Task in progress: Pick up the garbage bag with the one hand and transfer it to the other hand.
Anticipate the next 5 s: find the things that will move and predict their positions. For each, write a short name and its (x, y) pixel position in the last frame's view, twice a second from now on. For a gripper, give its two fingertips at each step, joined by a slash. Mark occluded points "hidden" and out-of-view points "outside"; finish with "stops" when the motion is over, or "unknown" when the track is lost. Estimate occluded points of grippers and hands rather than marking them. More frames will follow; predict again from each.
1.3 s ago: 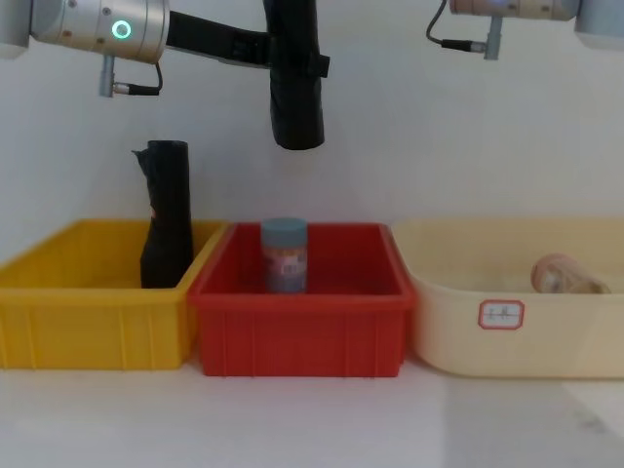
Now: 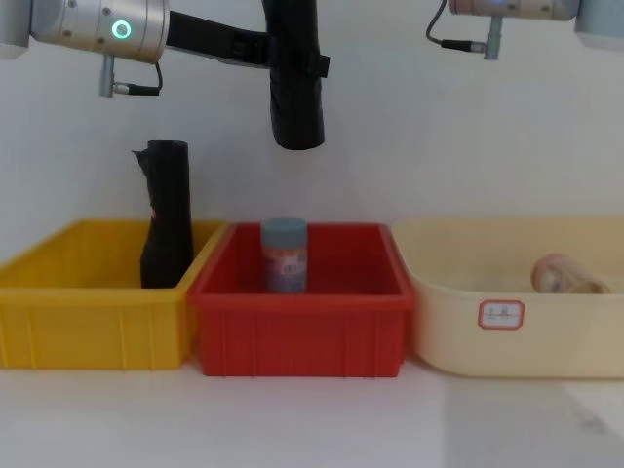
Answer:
black garbage bag roll: (293, 56) (293, 56) (293, 56) (293, 56) (293, 56) (293, 56) (294, 55) (304, 51) (319, 44) (327, 39) (332, 36)
left gripper: (328, 67)/(320, 64) (328, 67)/(320, 64) (328, 67)/(320, 64) (328, 67)/(320, 64) (328, 67)/(320, 64) (328, 67)/(320, 64) (329, 66)/(321, 63) (339, 60)/(331, 57) (354, 51)/(345, 48) (363, 43)/(354, 41) (368, 38)/(359, 36)

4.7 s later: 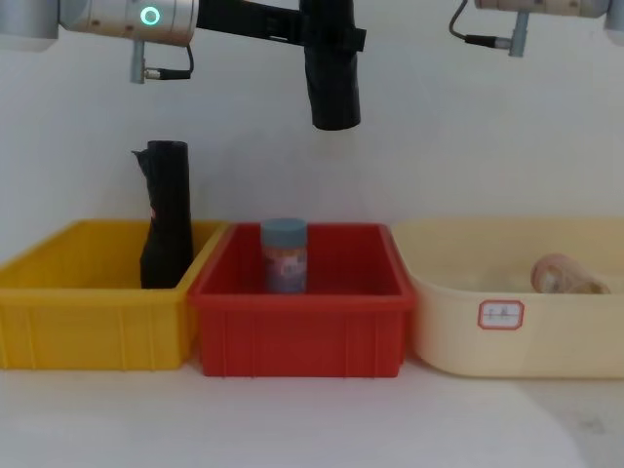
black garbage bag roll: (329, 37) (334, 35) (337, 30) (337, 31) (337, 31) (337, 31) (337, 35) (336, 42) (335, 48) (364, 65) (432, 71)
left gripper: (365, 41)/(356, 39) (370, 36)/(361, 34) (372, 29)/(364, 28) (372, 30)/(364, 29) (372, 30)/(364, 29) (372, 30)/(364, 29) (369, 28)/(368, 30) (364, 24)/(374, 30) (358, 20)/(381, 31) (357, 20)/(383, 31) (365, 24)/(383, 31)
right gripper: outside outside outside outside outside outside outside outside outside (334, 10)/(340, 20) (393, 20)/(400, 24)

